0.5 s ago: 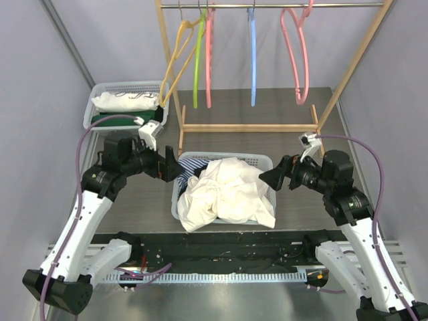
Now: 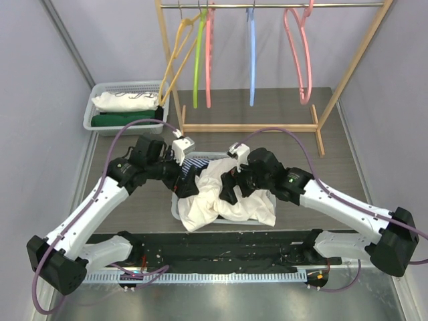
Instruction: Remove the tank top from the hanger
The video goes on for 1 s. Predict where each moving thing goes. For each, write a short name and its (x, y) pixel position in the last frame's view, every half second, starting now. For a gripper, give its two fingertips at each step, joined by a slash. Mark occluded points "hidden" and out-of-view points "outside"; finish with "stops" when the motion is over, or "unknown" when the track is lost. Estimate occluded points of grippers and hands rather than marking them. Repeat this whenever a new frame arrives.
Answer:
robot's right gripper: (222, 196)/(238, 182) (225, 180)/(245, 173) (225, 182)/(247, 177)

